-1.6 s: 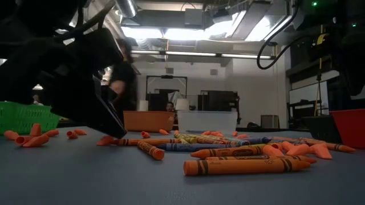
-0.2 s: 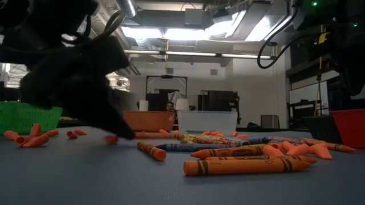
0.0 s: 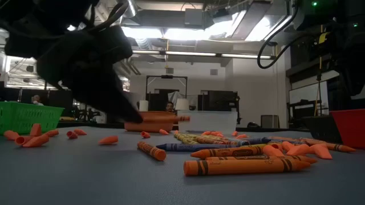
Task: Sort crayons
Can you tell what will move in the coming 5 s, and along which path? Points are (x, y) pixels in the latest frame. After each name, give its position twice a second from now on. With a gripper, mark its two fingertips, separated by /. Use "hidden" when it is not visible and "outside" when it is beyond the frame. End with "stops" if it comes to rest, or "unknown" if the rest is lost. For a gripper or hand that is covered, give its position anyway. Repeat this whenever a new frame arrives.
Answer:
orange crayon: (163, 119) (173, 106) (176, 99) (165, 104) hidden hidden hidden hidden hidden hidden hidden
robot's left gripper: (142, 119)/(142, 119) (164, 98)/(164, 98) (164, 101)/(164, 101) (155, 105)/(155, 105) (147, 112)/(149, 112) stops
robot's right gripper: (358, 95)/(355, 96) (358, 95)/(355, 96) (358, 95)/(355, 96) (350, 94)/(347, 96) (324, 90)/(323, 92) (283, 74)/(283, 78) (275, 93)/(276, 96) (276, 119)/(277, 121) (273, 130)/(275, 132) (269, 136)/(271, 138) (268, 136)/(272, 138)

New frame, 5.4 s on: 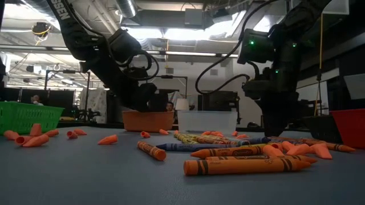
orange crayon: (290, 140) (290, 140) (290, 140) (291, 139) (293, 138) (241, 111) (198, 80) (172, 77) (152, 83) (150, 85) hidden
robot's left gripper: (147, 112)/(149, 112) (147, 112)/(149, 112) (147, 112)/(149, 112) (147, 112)/(149, 112) (154, 103)/(156, 103) (160, 86)/(162, 86) (161, 64)/(163, 64) (163, 59)/(165, 58) stops
robot's right gripper: (267, 137)/(272, 138) (271, 137)/(276, 138) (273, 145)/(278, 145) (276, 145)/(276, 145) (266, 134)/(266, 134) (221, 108)/(222, 109) (191, 66)/(191, 66) (170, 54)/(171, 54) (147, 72)/(148, 72) (146, 73)/(149, 74) (156, 77)/(160, 78)

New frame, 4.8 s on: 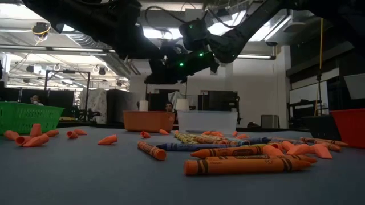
yellow crayon: (186, 138) (186, 138) (186, 138) (186, 138) (186, 138) (186, 138) (187, 138) (188, 138) (190, 138) (191, 136) (186, 130)
robot's left gripper: (163, 57)/(164, 56) (167, 61)/(168, 59) (187, 58)/(188, 52) (203, 89)/(202, 87) (194, 108)/(190, 108) (191, 120)/(187, 120) (186, 131)/(181, 133) (186, 132)/(181, 133) (180, 139)/(176, 141) (173, 143)/(170, 144) (170, 145)/(169, 145)
robot's right gripper: (147, 80)/(152, 80) (178, 65)/(180, 65) (224, 45)/(224, 48) (262, 52)/(261, 56) (274, 69)/(272, 72) stops

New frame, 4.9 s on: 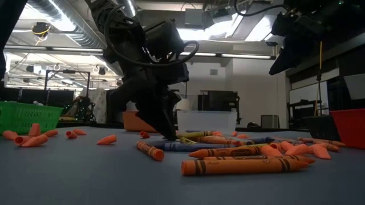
yellow crayon: (193, 134) (159, 111) (125, 88) (59, 84) hidden hidden hidden hidden hidden hidden hidden
yellow crayon: (197, 138) (193, 138) (189, 137) stops
robot's left gripper: (170, 144)/(168, 145) (169, 123)/(169, 123) (108, 86)/(108, 86) (44, 79)/(45, 79) (31, 75)/(32, 75) (41, 78)/(47, 79) (143, 69)/(148, 66) (171, 103)/(178, 97) (177, 123)/(186, 116) (187, 125)/(196, 117) (200, 101)/(209, 95)

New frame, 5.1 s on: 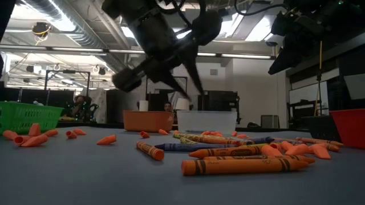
yellow crayon: (202, 140) (202, 140) (202, 140) (206, 140) (210, 141) (209, 140) (193, 139) (147, 105) (92, 74) (47, 77) hidden
yellow crayon: (188, 141) (188, 141) (195, 141) (200, 141) (206, 141) (206, 140) (191, 140) (163, 138) (151, 137) stops
yellow crayon: (189, 137) (189, 137) (189, 137) (189, 137) (189, 137) (188, 137) (182, 137) (170, 136) (159, 136) (156, 136) (156, 136)
robot's left gripper: (194, 101)/(202, 95) (187, 132)/(197, 128) (174, 144)/(184, 140) (192, 138)/(202, 134) (203, 144)/(212, 140) (199, 150)/(204, 147) (199, 149)/(200, 149) (155, 105)/(156, 105) (85, 68)/(85, 68) (49, 84)/(49, 85) (38, 86)/(41, 88)

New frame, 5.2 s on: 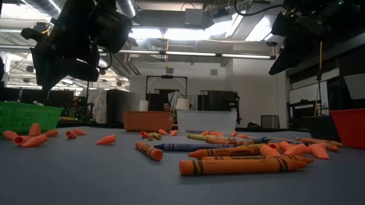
yellow crayon: (151, 137) (151, 137) (151, 137) (151, 137) (150, 136) (150, 136) (149, 136) (145, 136) (131, 115) (117, 94) (98, 77)
yellow crayon: (156, 136) (156, 136) (156, 136) (156, 136) (159, 136) (167, 136) (174, 137) stops
orange eraser cap: (145, 135) (145, 135) (145, 135) (145, 135) (144, 135) (141, 134) (141, 134) (139, 134) stops
robot's left gripper: (38, 85)/(43, 90) (70, 102)/(77, 104) (147, 99)/(154, 97) (152, 119)/(159, 117) (147, 133)/(155, 131) (146, 139)/(154, 138) (147, 139)/(155, 137) (149, 139)/(153, 138) (154, 137)/(155, 136) (155, 103)/(156, 103) (99, 81)/(100, 81)
robot's right gripper: (272, 71)/(270, 74) (272, 71)/(270, 74) (272, 71)/(270, 74) (271, 72)/(270, 75) (270, 84)/(269, 87) (263, 88)/(262, 90) (263, 88)/(262, 91) (263, 88)/(262, 91) (263, 88)/(262, 91) (252, 80)/(252, 82) (238, 67)/(239, 71)

